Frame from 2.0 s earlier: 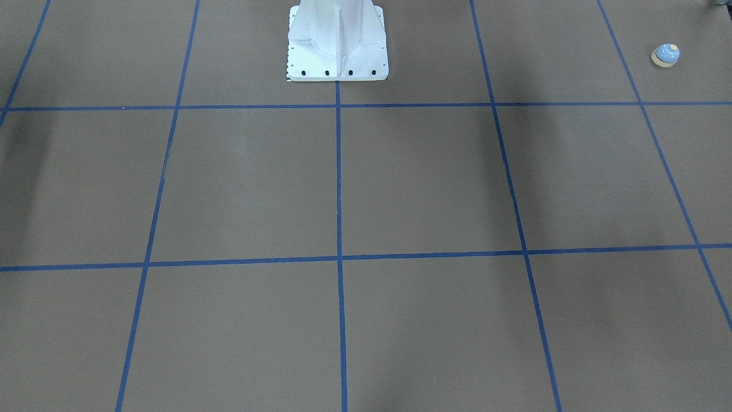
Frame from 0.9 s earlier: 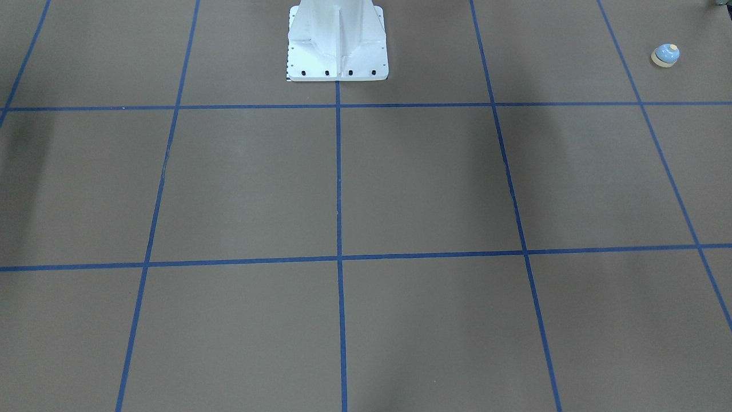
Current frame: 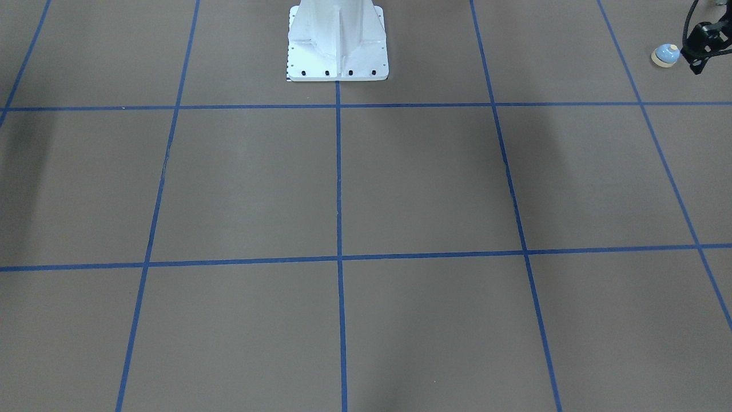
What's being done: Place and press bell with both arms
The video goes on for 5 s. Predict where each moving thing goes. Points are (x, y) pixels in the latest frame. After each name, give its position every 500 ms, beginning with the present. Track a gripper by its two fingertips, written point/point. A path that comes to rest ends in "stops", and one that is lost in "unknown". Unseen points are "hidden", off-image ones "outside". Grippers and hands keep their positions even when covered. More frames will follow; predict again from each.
robot's left gripper: outside/(697, 71) (696, 38)/(656, 72) (645, 32)/(627, 72) (640, 16)/(639, 53) (638, 25)/(643, 57) (659, 38)/(665, 66) (664, 39)/(671, 67) (662, 39)/(669, 65) (663, 39)/(672, 64) (670, 41)/(678, 67) (670, 42)/(677, 67)

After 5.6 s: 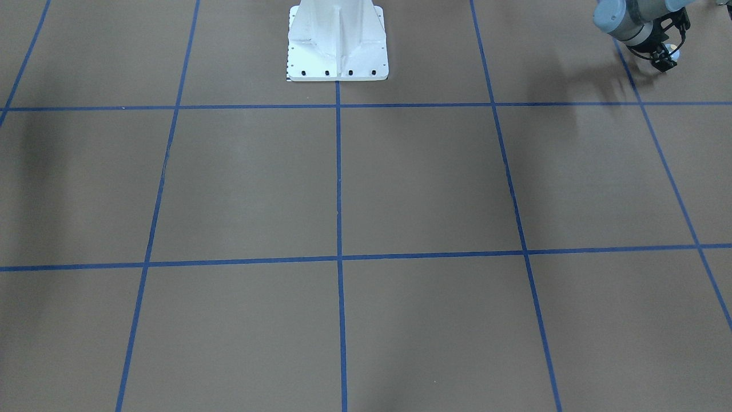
small blue bell: (666, 55) (668, 41) (671, 26) (674, 13) hidden hidden hidden (571, 45) (541, 77) (502, 119) (463, 162)
robot's left gripper: (666, 42)/(673, 67) (670, 46)/(675, 63) (684, 31)/(690, 50) (673, 6)/(677, 26) outside/(645, 1) outside outside/(590, 12) (588, 24)/(573, 44) (552, 83)/(531, 99) (517, 125)/(488, 135) (471, 177)/(440, 178)

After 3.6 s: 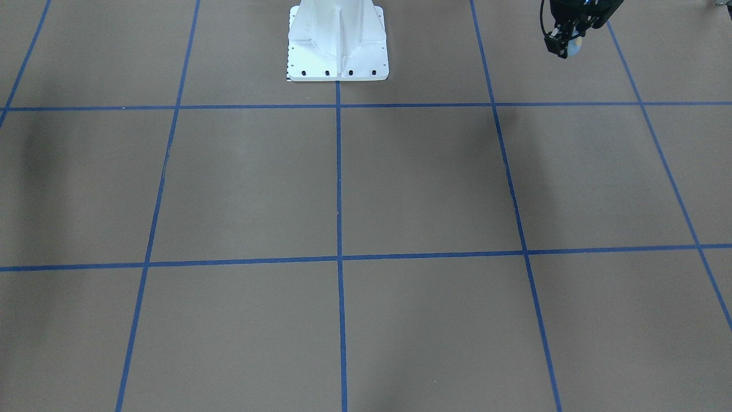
small blue bell: (571, 45) (532, 87) (493, 130) (453, 173) (401, 216) (366, 241) (354, 243) (342, 244) (336, 243) stops
robot's left gripper: (580, 38)/(564, 57) (544, 95)/(521, 109) (507, 136)/(477, 144) (462, 189)/(431, 188) (415, 225)/(385, 218) (372, 254)/(344, 246) (352, 253)/(325, 244) (349, 254)/(323, 244) (350, 254)/(324, 245) (348, 250)/(315, 237) (347, 248)/(307, 232)

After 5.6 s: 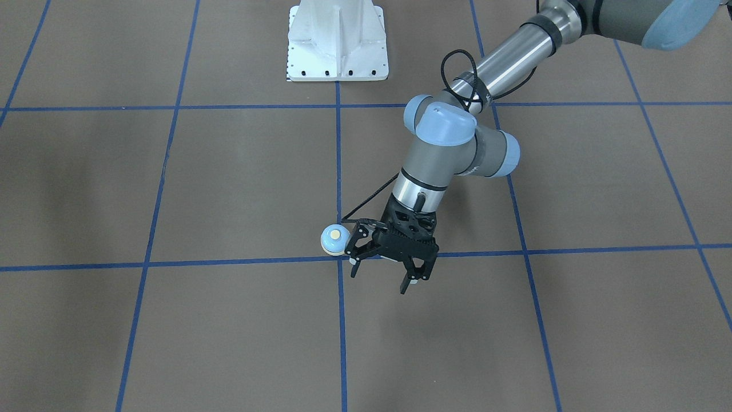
robot's left gripper: (398, 289)/(354, 274) (487, 296)/(438, 284) (615, 275)/(563, 261) (698, 246)/(642, 232) (717, 233)/(661, 220) (718, 229)/(662, 216) (718, 229)/(661, 215) (718, 228)/(661, 214) (718, 228)/(662, 214) (718, 228)/(661, 214) (721, 218)/(665, 205)
robot's right gripper: outside (131, 210)/(79, 212) (247, 213)/(220, 211) (301, 224)/(301, 224) (327, 231)/(327, 231) (328, 232)/(328, 232) (329, 234)/(329, 234) (332, 234)/(332, 234) (330, 234)/(330, 234) (334, 233)/(334, 233) (312, 227)/(311, 227)

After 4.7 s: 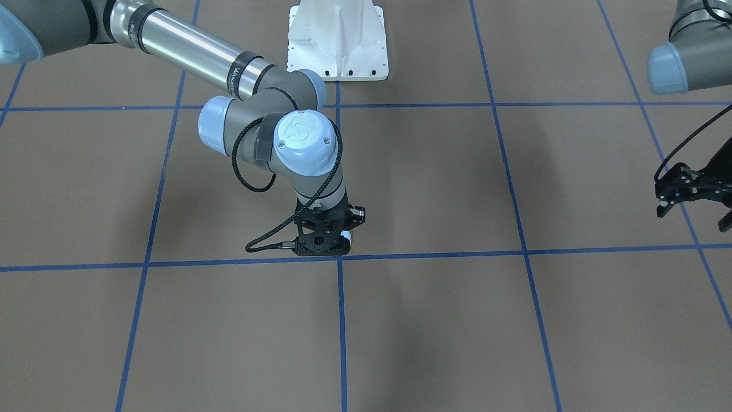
robot's left gripper: (718, 228)/(662, 214) (728, 208)/(673, 195) outside/(713, 158) outside outside outside outside stops
robot's right gripper: (335, 232)/(335, 232) (274, 224)/(267, 224) (132, 214)/(87, 220) outside outside outside outside outside outside outside outside

